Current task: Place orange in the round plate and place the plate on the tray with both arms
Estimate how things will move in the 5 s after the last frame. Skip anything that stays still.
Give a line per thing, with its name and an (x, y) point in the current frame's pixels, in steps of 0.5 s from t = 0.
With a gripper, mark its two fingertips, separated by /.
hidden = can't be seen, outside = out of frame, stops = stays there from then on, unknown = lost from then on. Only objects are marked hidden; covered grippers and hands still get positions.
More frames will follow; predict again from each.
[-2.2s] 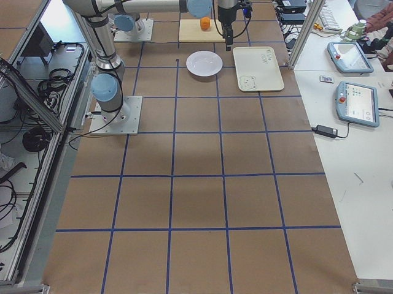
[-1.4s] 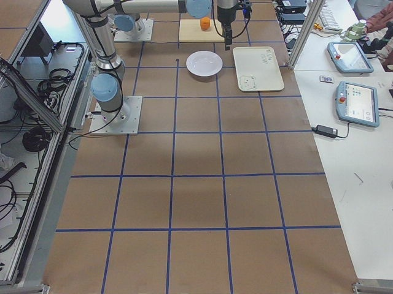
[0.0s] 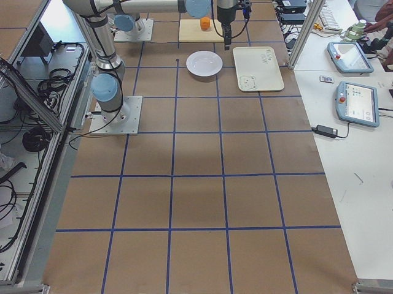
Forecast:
orange: (205, 23) (205, 23) (205, 23) (205, 23) (205, 23) (206, 23) (210, 25) (208, 38) (206, 51) (204, 60) hidden
robot's left gripper: outside outside outside/(215, 2) (215, 11)/(216, 20) (206, 19)/(207, 27) (204, 20)/(205, 26) (208, 22)/(210, 27) (204, 47)/(206, 52) (202, 55)/(205, 62) (216, 26)/(221, 32) outside/(222, 0)
robot's right gripper: (225, 37)/(227, 50) (225, 37)/(227, 49) (225, 37)/(227, 50) (224, 39)/(226, 51) (223, 40)/(225, 52) (223, 40)/(225, 52) (223, 40)/(225, 52) (223, 41)/(225, 53) (223, 42)/(225, 54) (220, 48)/(222, 61) (213, 58)/(212, 72)

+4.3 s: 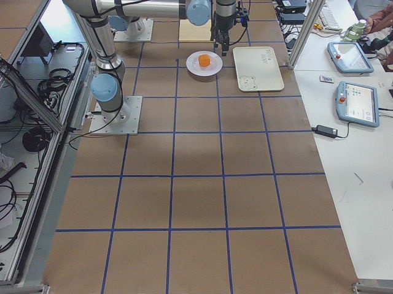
orange: (204, 60) hidden hidden hidden hidden hidden hidden (207, 57) (210, 53) (224, 49) (234, 47)
round white plate: (204, 63) (204, 63) (204, 63) (204, 63) (204, 63) (204, 63) (205, 63) (206, 62) (210, 58) (224, 55) (242, 55)
robot's left gripper: (211, 41)/(215, 47) (220, 2)/(224, 7) outside stops
robot's right gripper: (222, 43)/(224, 56) (216, 57)/(216, 70) (207, 61)/(205, 75) (205, 64)/(203, 78) (204, 63)/(200, 77) (203, 65)/(199, 78) (202, 67)/(199, 76) (202, 70)/(202, 72) (206, 67)/(206, 68) (218, 63)/(218, 64) (246, 63)/(245, 64)

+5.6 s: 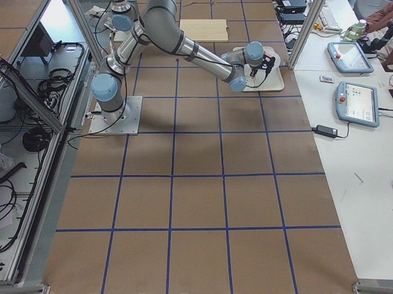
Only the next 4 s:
robot's right gripper: (257, 68)/(257, 69) (259, 68)/(256, 76) (260, 67)/(257, 81) (250, 57)/(250, 70) (236, 46)/(238, 58) (234, 41)/(236, 53) stops

